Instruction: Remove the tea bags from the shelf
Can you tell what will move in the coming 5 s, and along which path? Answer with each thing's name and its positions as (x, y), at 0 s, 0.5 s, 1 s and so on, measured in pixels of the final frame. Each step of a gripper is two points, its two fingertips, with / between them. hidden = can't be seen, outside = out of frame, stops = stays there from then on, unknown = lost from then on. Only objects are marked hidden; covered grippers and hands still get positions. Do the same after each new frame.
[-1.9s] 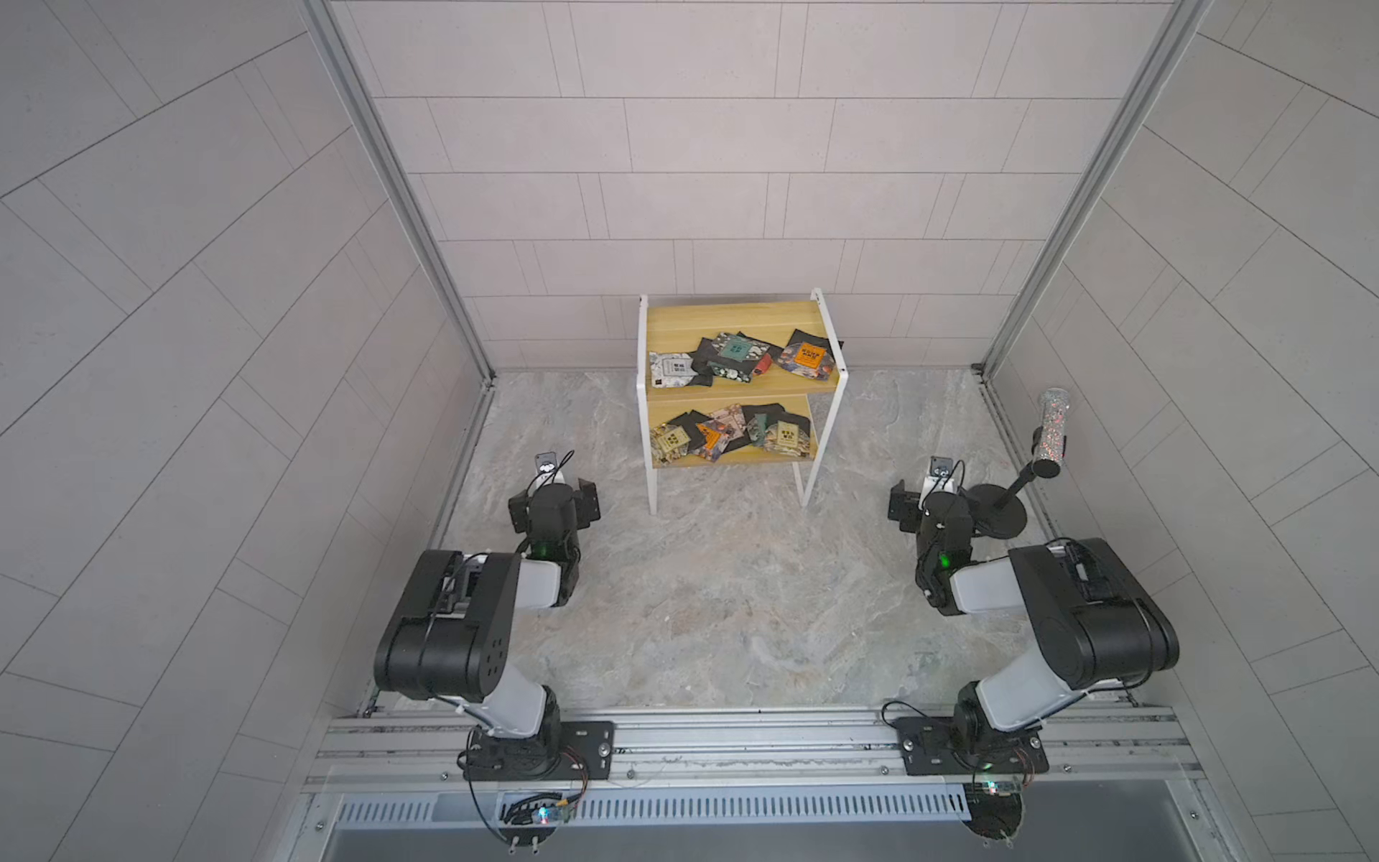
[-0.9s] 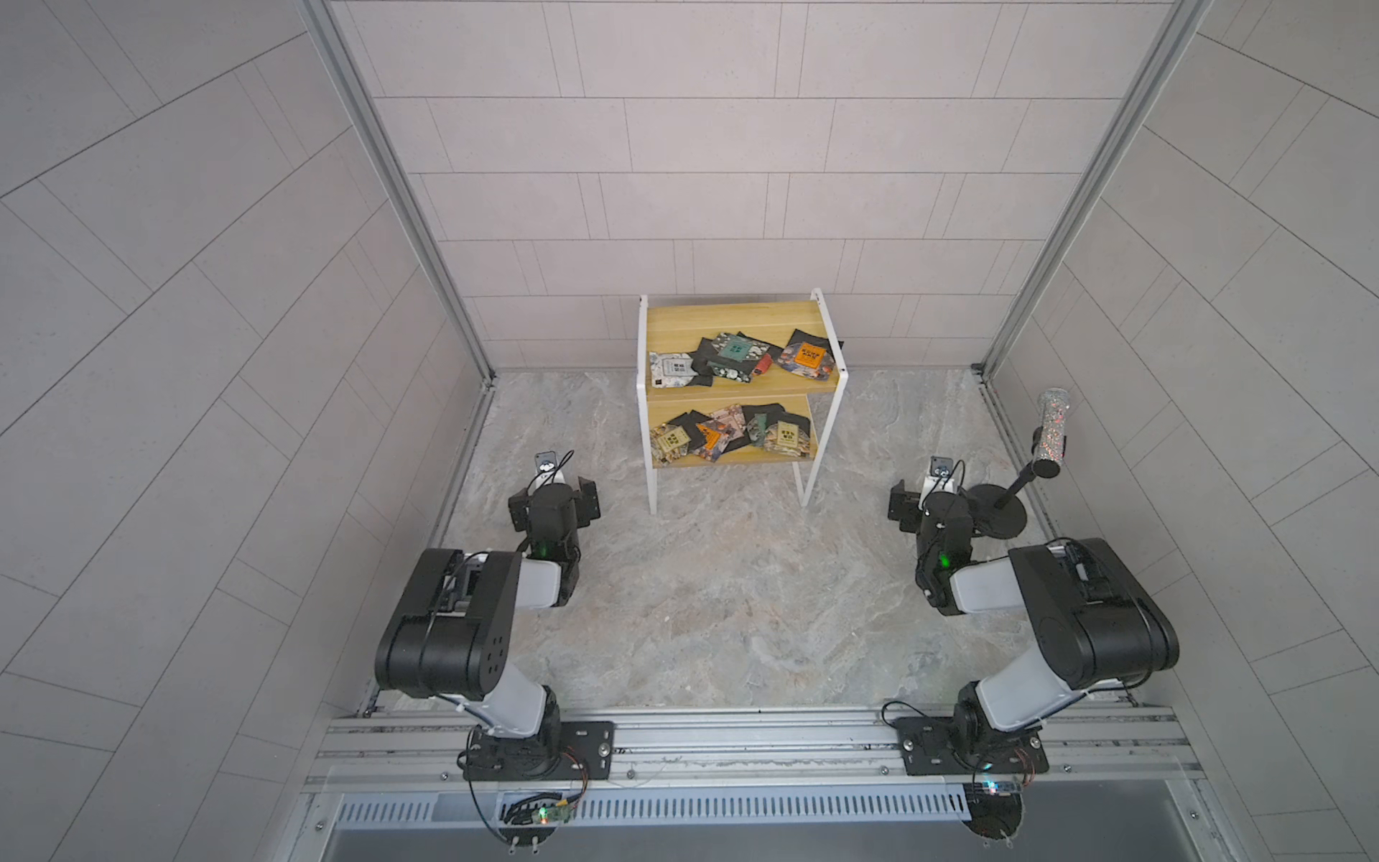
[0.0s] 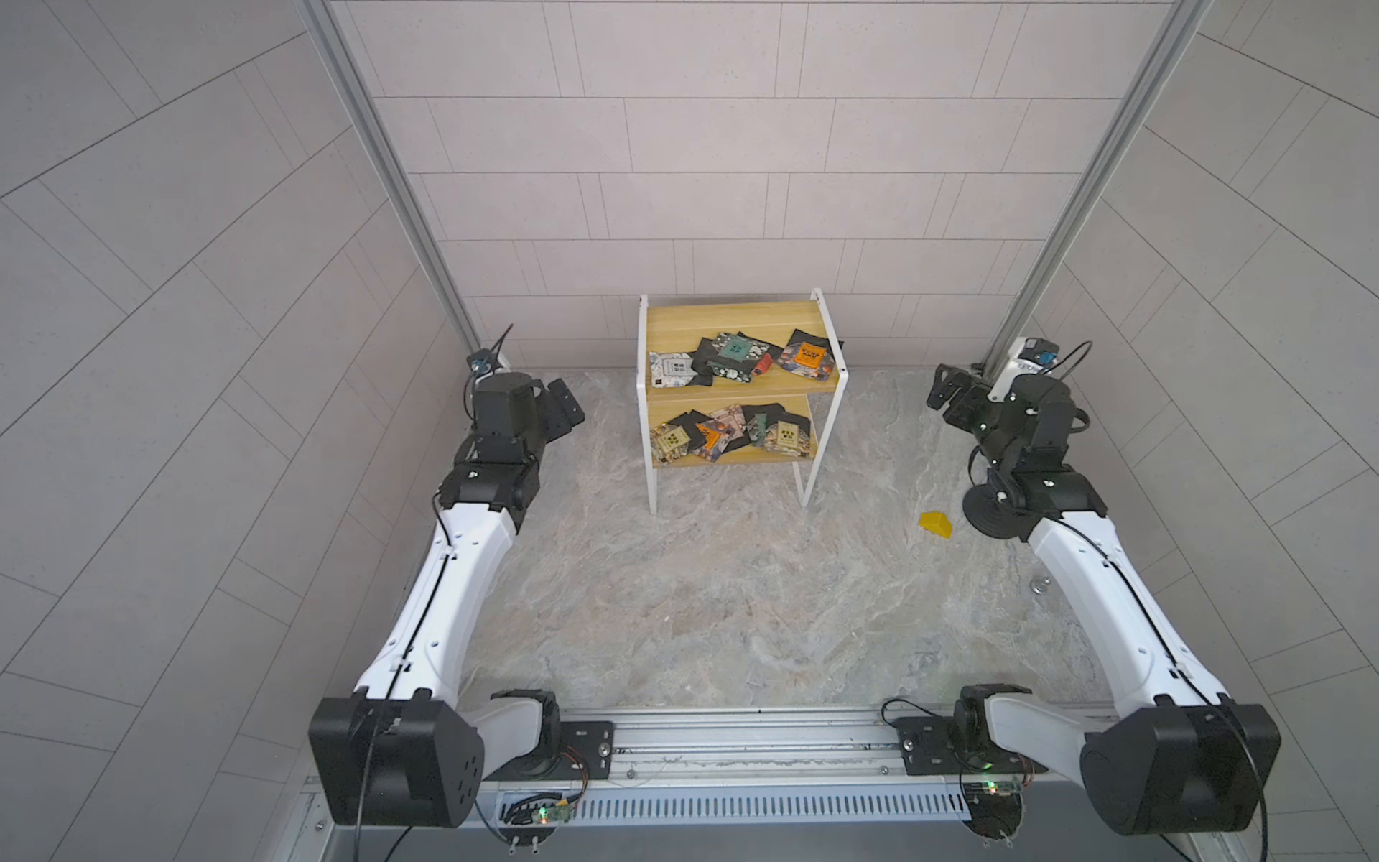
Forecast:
left gripper: (491, 394)/(565, 381) (565, 358)/(603, 369) (599, 372)/(628, 382) (630, 384)/(649, 395) (634, 388)/(653, 399) (636, 389)/(655, 401) (637, 393)/(657, 406) (638, 395)/(657, 409) (638, 396)/(657, 410) (637, 399)/(656, 414) (634, 413)/(653, 427)
right gripper: (940, 366)/(1004, 390) (905, 340)/(955, 328) (840, 351)/(878, 333) (783, 367)/(813, 345) (772, 398)/(813, 370) (774, 396)/(814, 369) (775, 395)/(813, 370) (782, 396)/(811, 375) (791, 399)/(809, 381) (802, 407)/(813, 392) (827, 436)/(838, 423)

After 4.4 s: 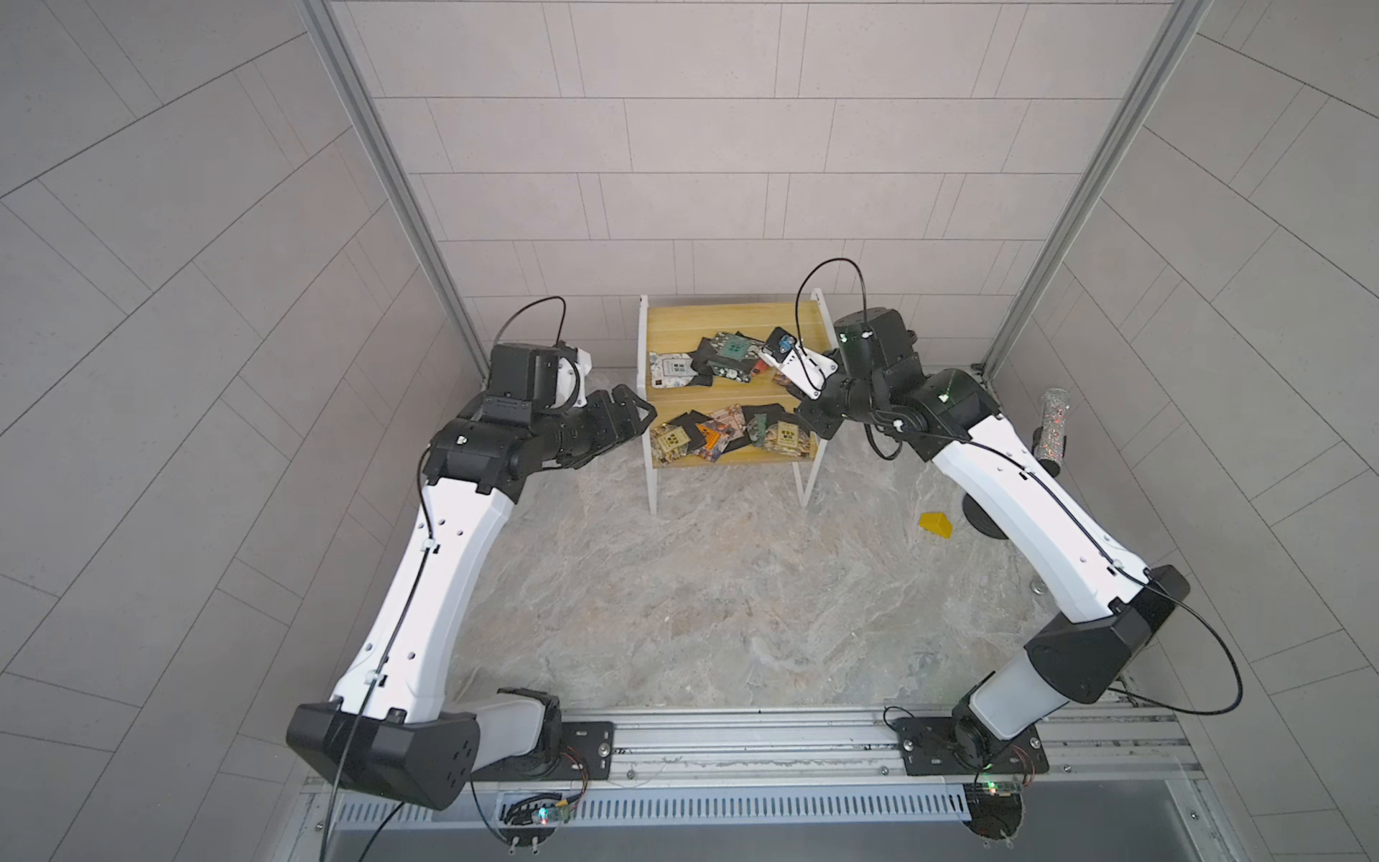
orange-label tea bag: (802, 364) hidden hidden hidden hidden hidden hidden hidden (873, 562) stops
left gripper: (638, 397)/(657, 412) (635, 410)/(653, 425) (632, 424)/(650, 438) (630, 446)/(647, 459) (634, 502)/(649, 515) (636, 509)/(651, 522) (638, 513)/(653, 526) (638, 509)/(653, 523) (637, 499)/(653, 514) (634, 464)/(651, 475) (630, 436)/(647, 447)
right gripper: (797, 401)/(808, 386) (822, 430)/(833, 417) (846, 459)/(857, 447) (867, 490)/(878, 480) (870, 526)/(881, 519) (863, 535)/(874, 530) (849, 543)/(875, 539) (841, 533)/(875, 527) (830, 520)/(871, 510) (808, 493)/(851, 477) (781, 447)/(823, 434)

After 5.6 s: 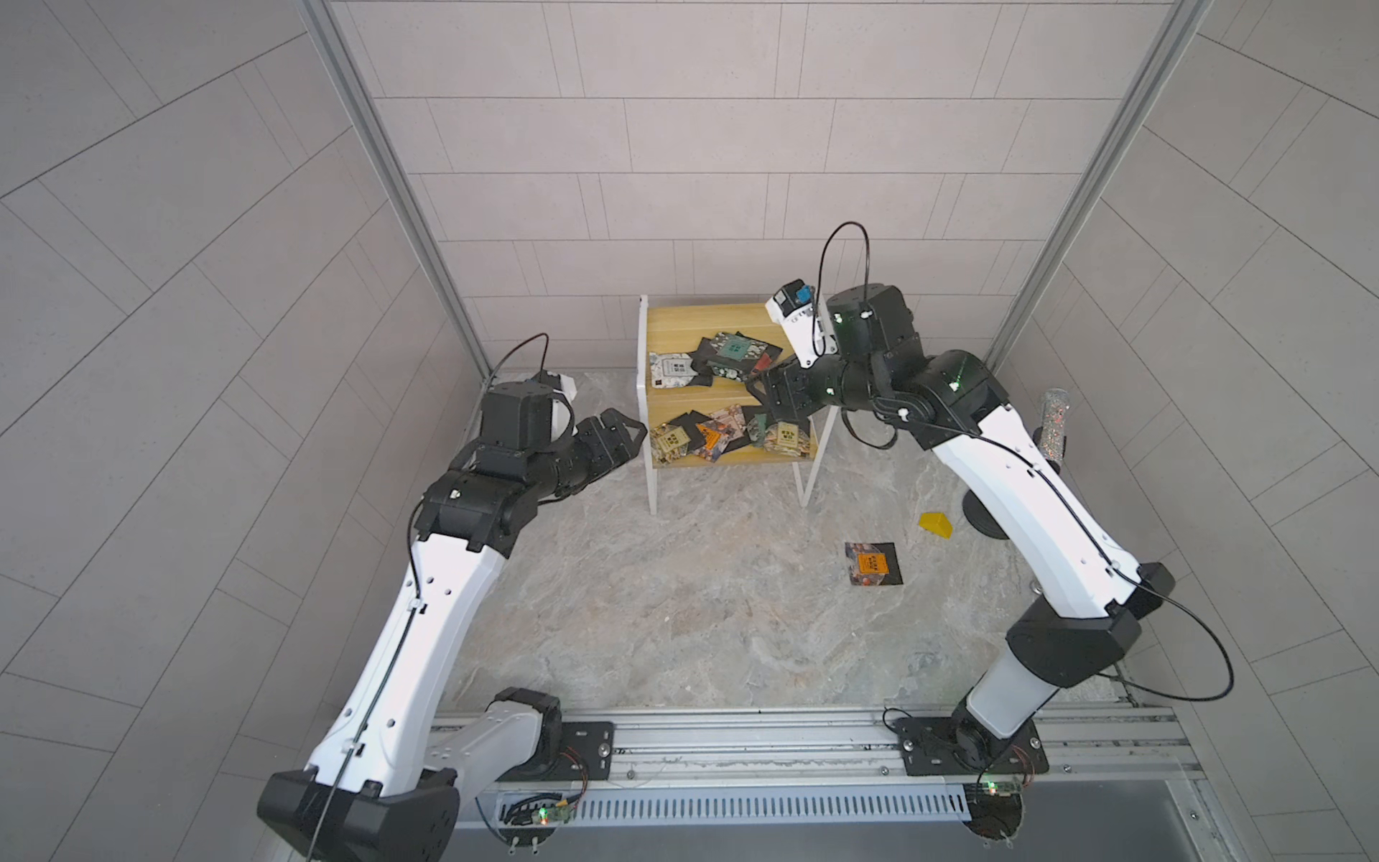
green-label tea bag: (737, 351) (737, 351) (737, 351) (737, 351) (737, 351) (736, 351) (735, 351) (746, 337) (759, 312) (774, 315) (819, 364)
red-label tea bag: (750, 358) hidden hidden hidden hidden hidden hidden (735, 360) (733, 381) stops
left gripper: (629, 418)/(646, 429) (628, 407)/(646, 418) (628, 404)/(646, 415) (630, 407)/(647, 418) (631, 411)/(648, 422) (631, 413)/(648, 424) (630, 415)/(647, 426) (629, 416)/(646, 427) (627, 416)/(645, 427) (627, 421)/(646, 432) (629, 448)/(646, 459)
right gripper: (741, 379)/(776, 364) (707, 364)/(737, 346) (693, 360)/(721, 341) (697, 360)/(718, 344) (705, 356)/(716, 346) (712, 351)/(720, 343) (718, 344)/(725, 339) (736, 333)/(743, 329) (766, 319)/(772, 313) (787, 325)/(793, 319) (838, 379)/(845, 373)

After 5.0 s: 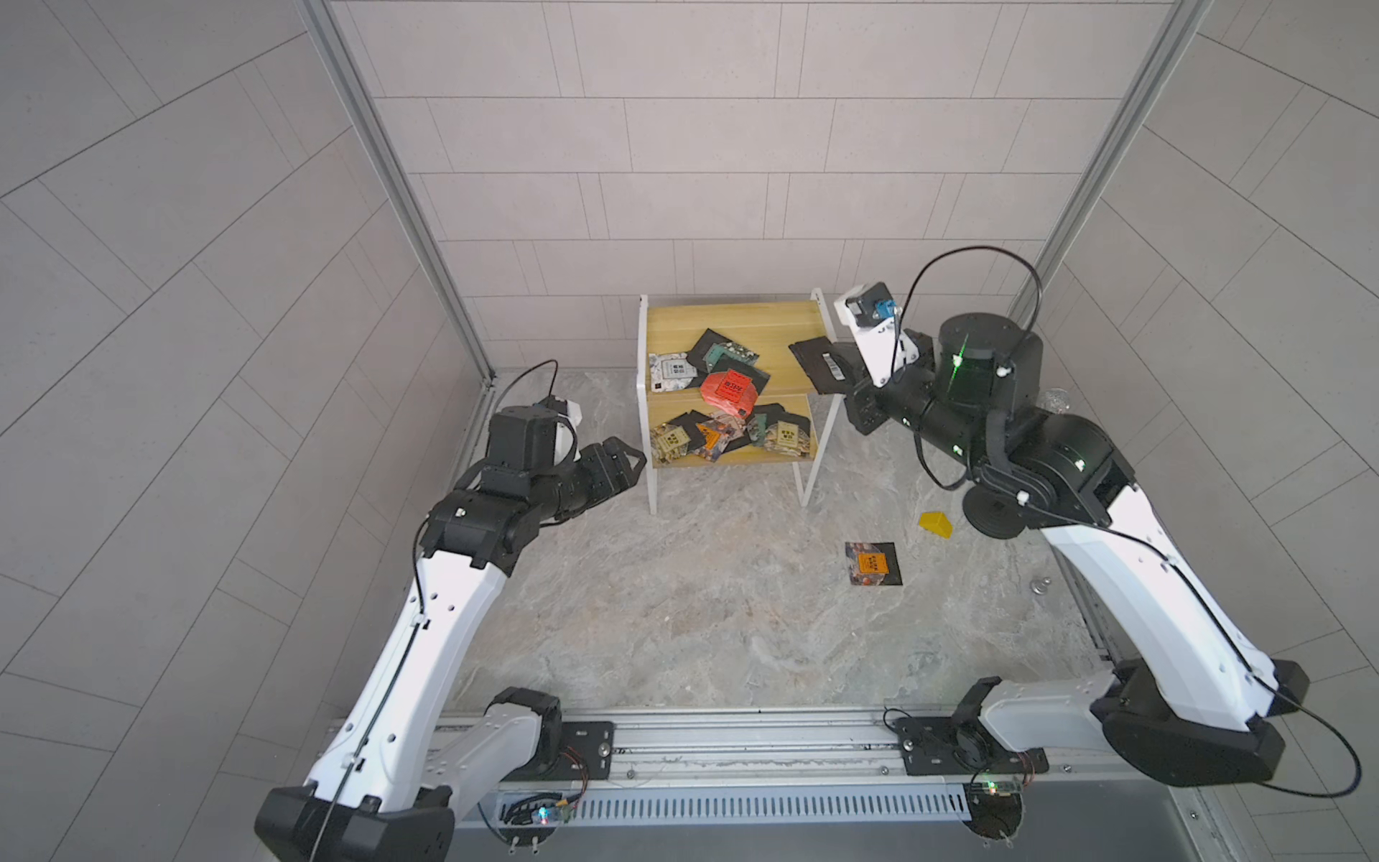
green-label tea bag: (819, 364) (845, 450) (836, 515) (830, 528) hidden hidden hidden (795, 567) stops
left gripper: (629, 448)/(646, 459) (636, 483)/(653, 496) (642, 502)/(657, 515) (646, 504)/(662, 517) (646, 505)/(662, 518) (646, 506)/(662, 520) (646, 505)/(662, 520) (646, 499)/(662, 512) (649, 484)/(665, 497) stops
right gripper: (838, 379)/(845, 373) (860, 474)/(866, 468) (842, 537)/(851, 530) (818, 547)/(827, 540) (787, 567)/(796, 559) (768, 583)/(783, 570) (757, 575)/(788, 554) (760, 554)/(794, 536) (752, 522)/(786, 500) (738, 482)/(773, 447) (725, 450)/(755, 400)

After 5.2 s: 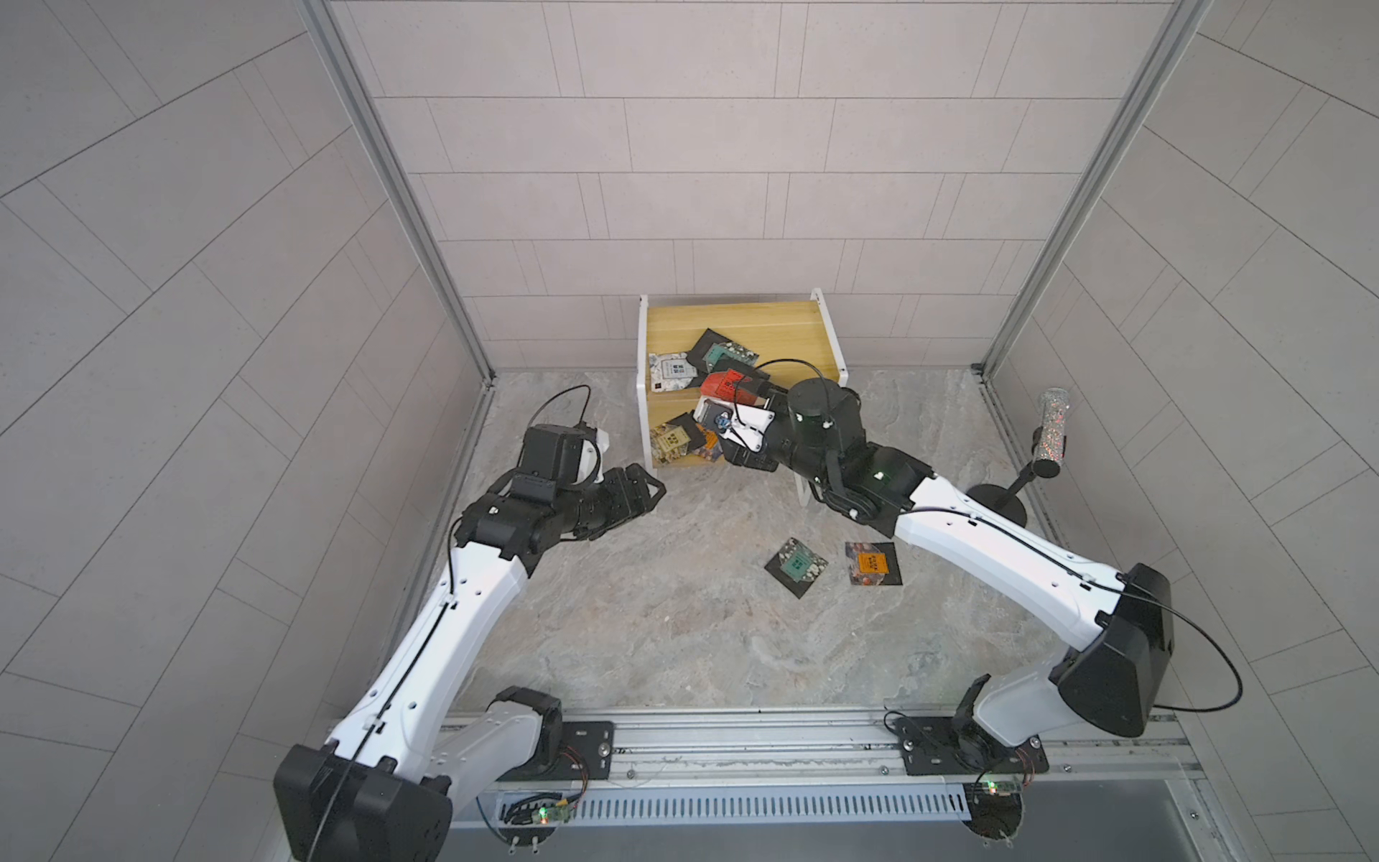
red-label tea bag: (733, 386) (735, 384) (738, 380) (742, 375) (754, 375) (772, 405) (762, 482) (758, 512) (748, 545) (735, 564) (729, 571)
left gripper: (649, 474)/(666, 487) (649, 473)/(666, 486) (649, 472)/(666, 485) (649, 472)/(666, 485) (648, 472)/(665, 485) (646, 473)/(663, 486) (641, 480)/(659, 493) (635, 491)/(652, 504) (628, 498)/(643, 511) stops
right gripper: (722, 442)/(745, 388) (727, 430)/(744, 386) (742, 410)/(750, 386) (757, 390)/(761, 379) (770, 386)/(775, 377) (787, 419)/(791, 410) (773, 497)/(775, 488) (767, 523)/(770, 514) (758, 551)/(760, 542) (741, 570)/(744, 560) (734, 581)/(737, 569)

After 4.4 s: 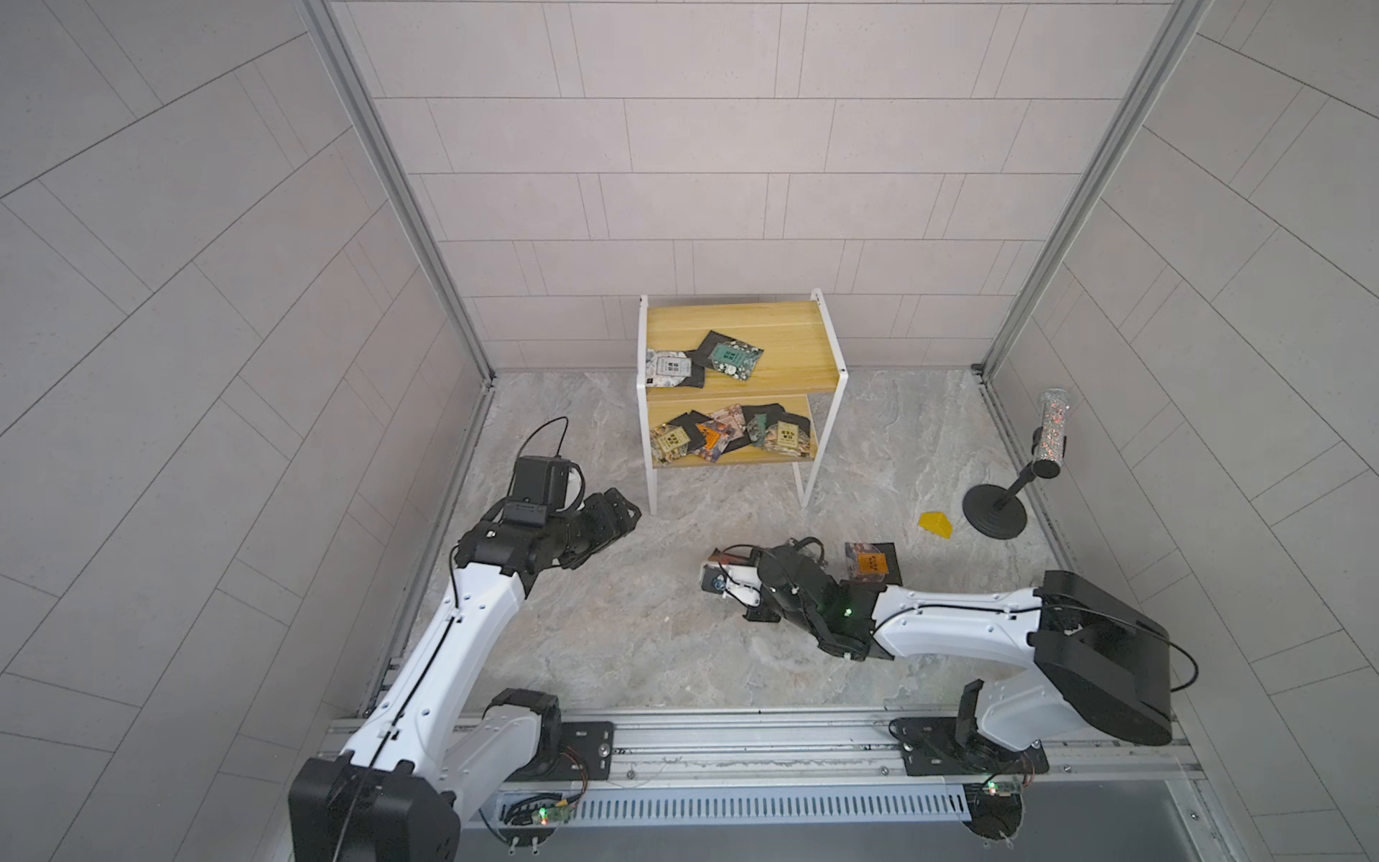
red-label tea bag: (737, 562) (730, 569) (724, 576) stops
left gripper: (625, 500)/(640, 513) (623, 500)/(639, 514) (622, 500)/(638, 515) (621, 500)/(638, 515) (623, 483)/(640, 496) (621, 453)/(640, 463) (622, 429)/(641, 440) (623, 406)/(642, 416) (624, 411)/(642, 423) stops
right gripper: (743, 567)/(745, 558) (736, 578)/(739, 566) (728, 590)/(732, 575) (720, 610)/(728, 569) (702, 578)/(728, 532) (715, 500)/(754, 474) (718, 440)/(755, 417) (721, 380)/(756, 360) (699, 358)/(730, 338) (688, 356)/(715, 335) (697, 362)/(712, 343)

